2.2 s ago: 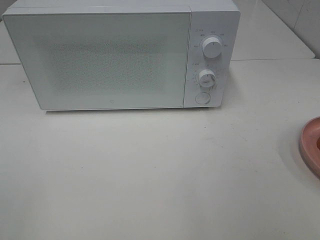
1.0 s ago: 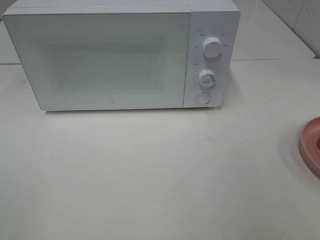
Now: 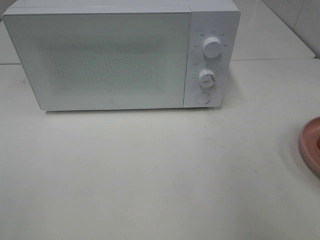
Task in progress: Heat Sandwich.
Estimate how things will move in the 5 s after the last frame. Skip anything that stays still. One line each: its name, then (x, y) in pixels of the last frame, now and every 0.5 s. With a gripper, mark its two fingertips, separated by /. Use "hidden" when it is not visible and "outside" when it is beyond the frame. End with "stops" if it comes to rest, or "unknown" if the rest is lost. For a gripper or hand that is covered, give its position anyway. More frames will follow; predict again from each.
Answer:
black robot gripper: outside outside (281, 75)/(280, 83) (258, 86)/(257, 100) (249, 91)/(247, 112) (250, 108)/(248, 131) (256, 105)/(256, 127) (262, 102)/(264, 123) (260, 102)/(263, 120) (247, 107)/(249, 119) (234, 113)/(235, 119)

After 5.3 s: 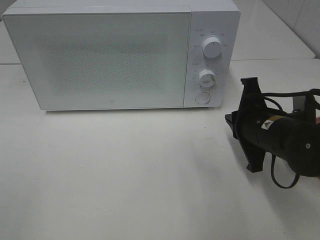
white microwave door: (102, 61) (102, 61) (102, 61) (102, 61) (102, 61) (102, 61) (89, 89) (64, 109) (54, 118) stops
black robot gripper: (226, 116)/(226, 119) (208, 105)/(209, 107) (201, 101)/(202, 104) (201, 99)/(202, 101) (201, 97)/(202, 99) (201, 95)/(201, 98) (199, 95)/(200, 98) (199, 94)/(199, 97) (200, 92)/(200, 95) (202, 91)/(203, 94) (209, 101)/(210, 104)

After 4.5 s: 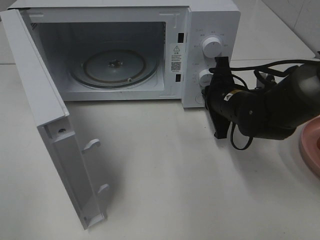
black robot gripper: (202, 91)/(203, 94) (209, 102)/(210, 105) (206, 115)/(212, 122) (202, 137)/(220, 152) (226, 141)/(249, 156) (255, 141)/(279, 150) (280, 144)/(302, 147) (296, 149)/(318, 146) (289, 161)/(315, 154) (283, 172)/(311, 159) (289, 174)/(311, 160)

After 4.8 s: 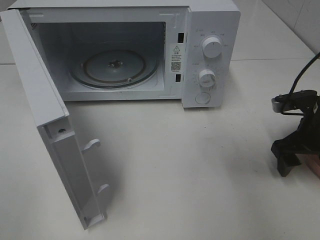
pink plate with sandwich: (318, 148) (318, 148) (318, 148) (319, 147) (319, 146) hidden hidden (316, 132) (305, 138) (292, 144) (273, 145)
black robot gripper: (283, 175)/(310, 161) (294, 172)/(312, 159) (305, 169)/(315, 157) (311, 169)/(316, 160) (314, 168)/(318, 159) (315, 160)/(318, 152) (314, 152)/(315, 142) (311, 146)/(311, 135) (303, 149)/(303, 137) (293, 149)/(294, 135) (281, 143)/(283, 126)

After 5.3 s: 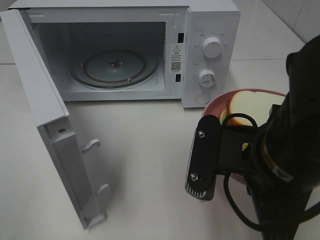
pink plate with sandwich: (259, 141) (230, 135) (202, 129) (191, 122) (185, 118) (175, 115) (164, 108) (152, 99) (130, 91) (111, 84) (105, 79)
black robot gripper: (274, 135)/(276, 118) (250, 129)/(249, 112) (225, 124)/(223, 107) (215, 116)/(211, 99) (211, 110)/(208, 94) (208, 107)/(204, 92) (194, 99)/(190, 84) (177, 90)/(173, 75) (155, 80)/(151, 66) (135, 72)/(131, 58) (126, 65)/(123, 52)

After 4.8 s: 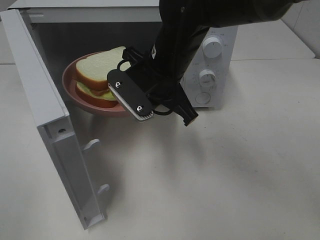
pink plate with sandwich: (108, 83) (102, 74) (102, 64) (106, 63) (109, 64) (109, 66) stops
black robot gripper: (130, 68)/(126, 56) (121, 60)/(118, 47) (118, 56)/(115, 44) (117, 57)/(115, 46) (117, 59)/(115, 47) (118, 67)/(115, 42) (120, 77)/(118, 38) (124, 84)/(123, 33) (133, 96)/(136, 32) (147, 109)/(162, 36) (168, 127)/(195, 45)

